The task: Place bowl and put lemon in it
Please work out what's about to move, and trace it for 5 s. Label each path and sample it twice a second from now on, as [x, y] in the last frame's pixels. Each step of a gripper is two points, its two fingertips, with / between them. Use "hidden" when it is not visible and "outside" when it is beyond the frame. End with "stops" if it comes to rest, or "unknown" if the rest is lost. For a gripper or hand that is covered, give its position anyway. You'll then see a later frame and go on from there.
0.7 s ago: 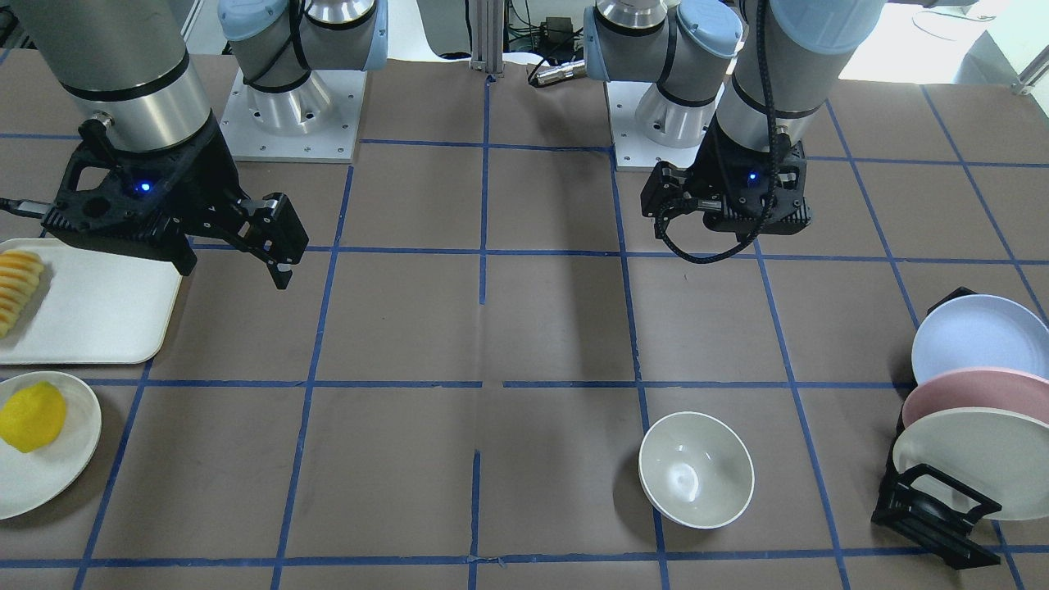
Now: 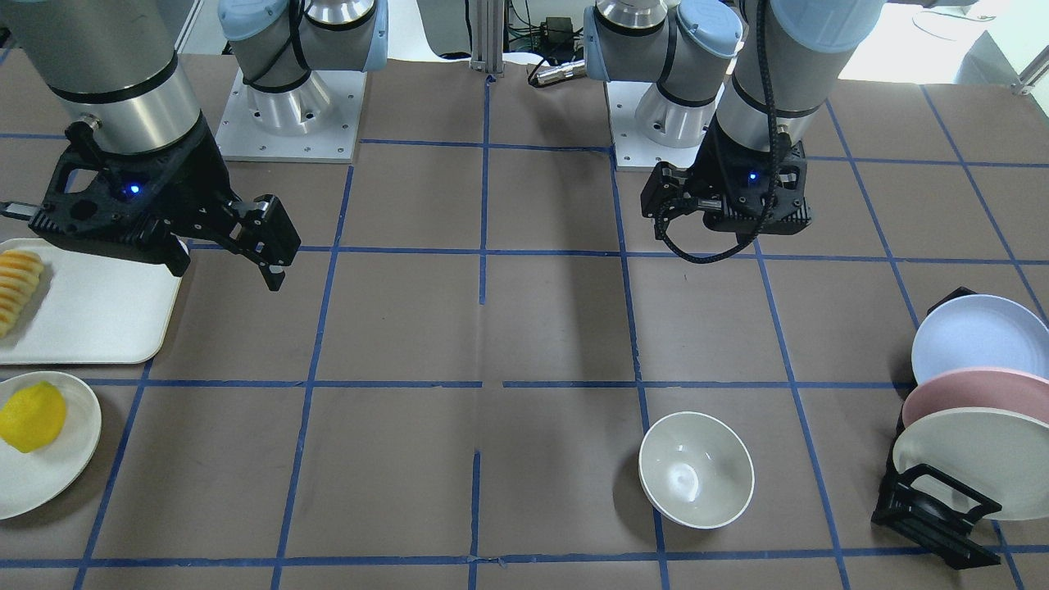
white bowl: [695, 470] [695, 470] [695, 470] [695, 470] [695, 470] [695, 470] [695, 470] [645, 452] [576, 427] [507, 402] [487, 389]
yellow lemon: [31, 416] [31, 416] [31, 416] [31, 416] [29, 417] [26, 417] [24, 418] [75, 409] [147, 396] [218, 384] [265, 383]
robot's left gripper: [734, 238]/[660, 235] [736, 238]/[663, 235] [744, 245]/[669, 243] [793, 297]/[721, 301] [804, 409]/[736, 415] [774, 459]/[712, 465] [751, 467]/[711, 471] [734, 475]/[734, 475] [704, 464]/[704, 464] [572, 414]/[572, 414] [530, 376]/[530, 376]
robot's right gripper: [276, 283]/[189, 270] [266, 285]/[179, 271] [108, 295]/[20, 281] [21, 353]/outside [60, 418]/outside [65, 415]/outside [57, 414]/[14, 419] [40, 409]/outside [93, 374]/[42, 376] [234, 369]/[183, 366] [308, 389]/[262, 385]

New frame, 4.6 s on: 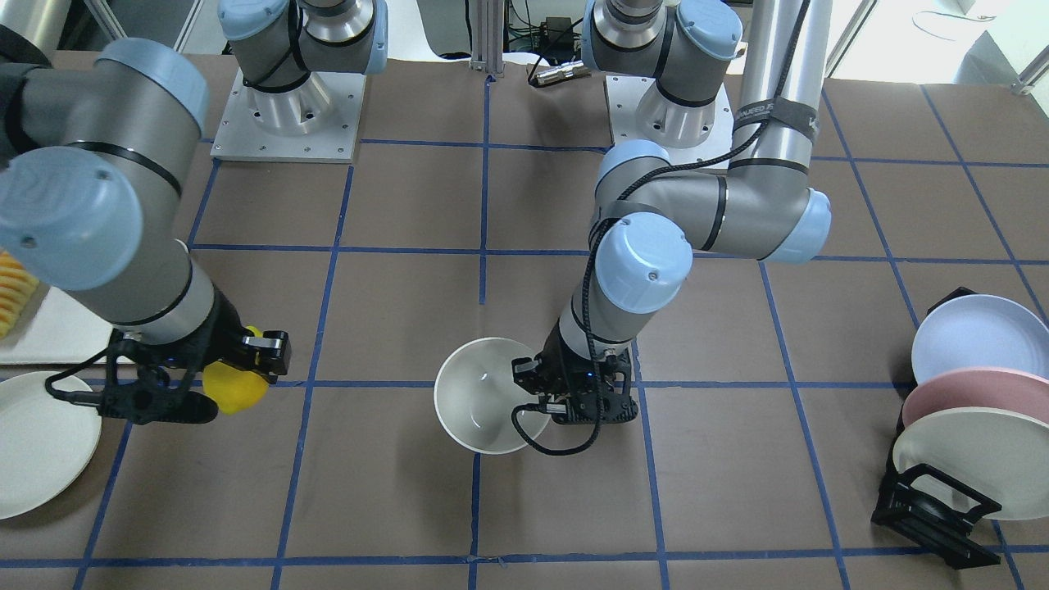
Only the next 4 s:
white bowl: [488, 395] [486, 387] [484, 379] stops
yellow lemon: [238, 380] [275, 384] [312, 387] [358, 388] [427, 379] [478, 376] [485, 379] stops
robot's left gripper: [548, 400]/[548, 400] [530, 375]/[530, 375] [528, 378]/[528, 378] [552, 373]/[515, 375] [621, 343]/[553, 347] [688, 285]/[613, 284] [706, 220]/[627, 218] [712, 212]/[636, 210] [747, 219]/[670, 219]
robot's right gripper: [268, 374]/[218, 370] [312, 394]/[266, 389] [337, 391]/[292, 385] [385, 381]/[342, 375] [456, 372]/[415, 366] [496, 367]/[458, 363] [507, 367]/[459, 363] [467, 377]/[401, 367] [345, 303]/[266, 294]

